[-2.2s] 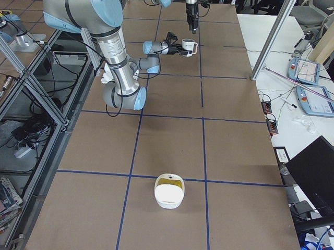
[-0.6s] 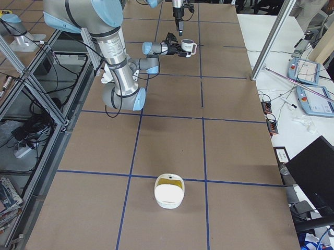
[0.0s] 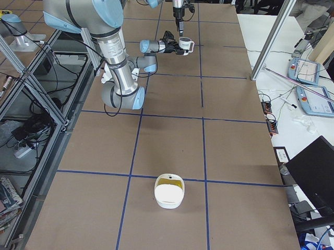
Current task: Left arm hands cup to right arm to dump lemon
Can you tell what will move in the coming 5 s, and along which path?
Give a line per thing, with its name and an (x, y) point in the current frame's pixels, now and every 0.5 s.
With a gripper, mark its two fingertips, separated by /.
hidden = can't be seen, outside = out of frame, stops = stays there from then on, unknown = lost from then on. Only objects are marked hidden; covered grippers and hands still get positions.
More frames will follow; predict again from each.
white mug: (186, 46) (185, 46) (185, 45) (184, 44) (184, 44) (184, 44) (185, 43) (192, 40) (203, 35) (199, 31) (192, 27)
robot's left gripper: (179, 33)/(181, 38) (179, 33)/(181, 38) (180, 35)/(183, 39) (181, 36)/(183, 40) (182, 38)/(183, 39) (182, 38)/(183, 39) (183, 38)/(183, 39) (188, 37)/(188, 37) (202, 29)/(202, 29) (202, 21)/(202, 21) (194, 16)/(194, 16)
robot's right gripper: (184, 46)/(188, 51) (183, 46)/(188, 51) (182, 44)/(187, 49) (182, 43)/(187, 49) (182, 44)/(187, 49) (182, 43)/(187, 48) (181, 44)/(187, 49) (181, 44)/(187, 49) (180, 43)/(185, 49) (189, 41)/(195, 48) (207, 50)/(212, 57)

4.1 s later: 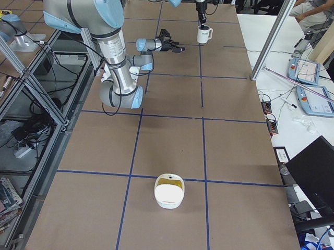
white mug: (204, 34) (198, 30) (192, 26) (185, 22) (186, 24) (187, 27) stops
robot's left gripper: (203, 27)/(203, 27) (201, 20)/(201, 20) (192, 16)/(192, 16) (185, 17)/(185, 17) (187, 21)/(187, 21) (188, 21)/(188, 22) (189, 16)/(189, 19) outside/(187, 1) outside stops
robot's right gripper: (180, 43)/(185, 48) (192, 42)/(197, 49) (209, 51)/(214, 59) (218, 58)/(223, 67) (219, 64)/(225, 75) (212, 77)/(219, 89) (208, 87)/(216, 99) (208, 100)/(216, 113) (196, 126)/(200, 140) (172, 154)/(178, 172) (165, 161)/(170, 179)

